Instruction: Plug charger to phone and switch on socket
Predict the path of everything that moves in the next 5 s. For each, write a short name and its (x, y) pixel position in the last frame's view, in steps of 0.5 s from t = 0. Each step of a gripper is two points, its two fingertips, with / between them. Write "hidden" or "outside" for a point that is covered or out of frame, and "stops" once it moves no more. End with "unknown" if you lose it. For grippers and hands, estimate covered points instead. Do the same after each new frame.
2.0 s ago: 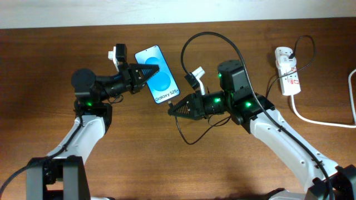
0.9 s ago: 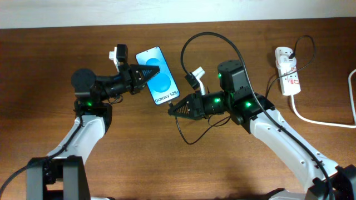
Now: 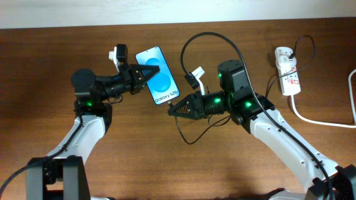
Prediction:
blue Galaxy smartphone: (158, 76) (158, 76) (158, 76) (157, 75) (157, 75) (156, 74) (157, 75) (170, 85) (161, 85) (158, 83) (157, 81)
black charger cable: (243, 109) (243, 109) (243, 109) (243, 109) (243, 109) (243, 109) (242, 110) (251, 123) (250, 122) (246, 118) (240, 113)
robot's left gripper: (159, 69)/(159, 69) (159, 69)/(159, 68) (159, 69)/(159, 68) (159, 69)/(159, 69) (159, 69)/(159, 68) (158, 68)/(158, 68) (158, 69)/(158, 68) (170, 79)/(170, 78) (171, 81)/(171, 80) (161, 77)/(161, 77) (159, 75)/(159, 75)
robot's right gripper: (170, 113)/(170, 113) (170, 114)/(170, 114) (170, 113)/(170, 113) (170, 113)/(170, 113) (170, 112)/(170, 112) (169, 111)/(169, 111) (168, 112)/(169, 112) (182, 136)/(182, 136) (180, 132)/(180, 131) (175, 123)/(175, 123) (169, 121)/(169, 121)

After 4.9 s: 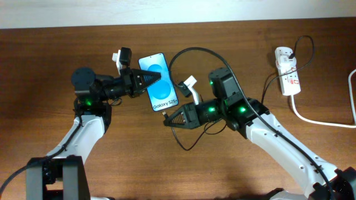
blue Galaxy smartphone: (158, 82) (156, 80) (155, 77) (155, 77) (155, 77) (155, 77) (154, 76) stops
robot's left gripper: (160, 76)/(160, 75) (157, 74)/(157, 74) (156, 71)/(156, 71) (156, 71)/(156, 70) stops
robot's right gripper: (166, 123)/(166, 123) (169, 119)/(169, 119) (167, 115)/(168, 116) (165, 116)/(165, 116) (165, 117)/(165, 117) (164, 115)/(165, 115) (166, 114)/(166, 114) (165, 113)/(165, 113) (169, 109)/(169, 109) stops

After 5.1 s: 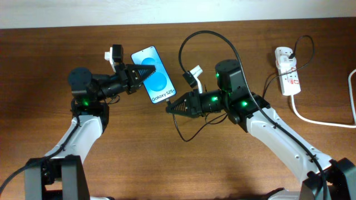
blue Galaxy smartphone: (154, 74) (154, 74) (153, 74) (153, 73) (152, 73) (151, 73) (149, 73) (151, 75) (152, 78) (146, 87) (145, 88)
robot's left gripper: (155, 68)/(155, 68) (155, 68)/(155, 68) (154, 68)/(154, 68) (154, 67)/(154, 67) (154, 67)/(154, 67) (153, 67)/(153, 67) (151, 67)/(151, 67) (152, 69)/(152, 69) (160, 71)/(161, 71) (147, 82)/(147, 81) (147, 82)/(147, 82)
robot's right gripper: (168, 111)/(168, 111) (168, 111)/(168, 111) (163, 113)/(163, 113) (166, 109)/(166, 109) (166, 108)/(166, 108) (164, 109)/(164, 109) (162, 109)/(163, 109) (162, 111)/(162, 111) (162, 113)/(162, 113) (193, 127)/(195, 126) (191, 120)/(215, 118)

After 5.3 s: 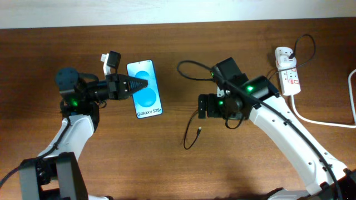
blue Galaxy smartphone: (145, 89) (145, 90) (145, 90) (145, 90) (145, 90) (145, 90) (145, 90) (145, 90) (145, 90) (145, 90) (135, 87)
black charger cable: (248, 104) (250, 105) (250, 105) (250, 105) (250, 105) (250, 105) (250, 105) (250, 105) (250, 105) (248, 107) (241, 103)
robot's right gripper: (200, 111)/(228, 112) (251, 120)/(272, 142) (231, 125)/(241, 150) (201, 146)/(220, 142) (201, 146)/(218, 136) (207, 143)/(220, 135) (200, 142)/(205, 135) (196, 144)/(198, 139) (197, 139)/(197, 138) (193, 137)/(193, 136) (171, 122)/(171, 122)

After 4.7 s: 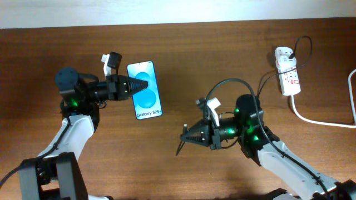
blue Galaxy smartphone: (145, 90) (128, 86) (125, 83) (121, 82) (121, 81) (120, 80) (120, 79) (122, 82) stops
black charger cable: (248, 108) (236, 101) (242, 97) (233, 109) (222, 103) (219, 104) (219, 104) (240, 101) (244, 97) stops
robot's left gripper: (148, 84)/(147, 84) (131, 80)/(130, 79) (127, 78)/(127, 77) (123, 76)/(123, 76) (123, 75)/(123, 75) (122, 74)/(122, 74) (122, 74)/(122, 73) (124, 76)/(124, 76) stops
robot's right gripper: (182, 138)/(182, 138) (160, 98)/(160, 98) (171, 63)/(172, 63) (157, 131)/(157, 131) (142, 119)/(142, 119) (134, 121)/(134, 121) (136, 122)/(137, 122) (175, 112)/(176, 112) (160, 101)/(162, 99) (152, 91)/(172, 83) (158, 87)/(171, 91)

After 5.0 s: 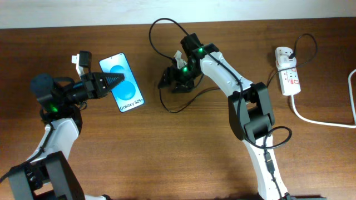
blue Galaxy smartphone: (122, 83) (122, 83) (122, 83) (126, 83) (132, 83) (138, 83) (140, 83) (140, 83) (145, 84) stops
black charger cable: (241, 96) (241, 96) (241, 96) (242, 101) (243, 108) (244, 116) (239, 115) (235, 112) (231, 110) stops
robot's left gripper: (124, 77)/(124, 77) (124, 77)/(124, 77) (124, 77)/(124, 77) (125, 79)/(124, 79) (125, 79)/(124, 79) (137, 76)/(137, 76) (142, 77)/(142, 77) (142, 77)/(142, 77) (147, 78)/(147, 78) stops
robot's right gripper: (158, 87)/(171, 91) (156, 90)/(163, 93) (158, 93)/(159, 93) (168, 100)/(168, 100) (202, 138)/(202, 138) (171, 138)/(171, 138) (163, 134)/(163, 134) (157, 133)/(157, 133) (153, 128)/(153, 128) (152, 132)/(152, 132) (152, 129)/(152, 128)

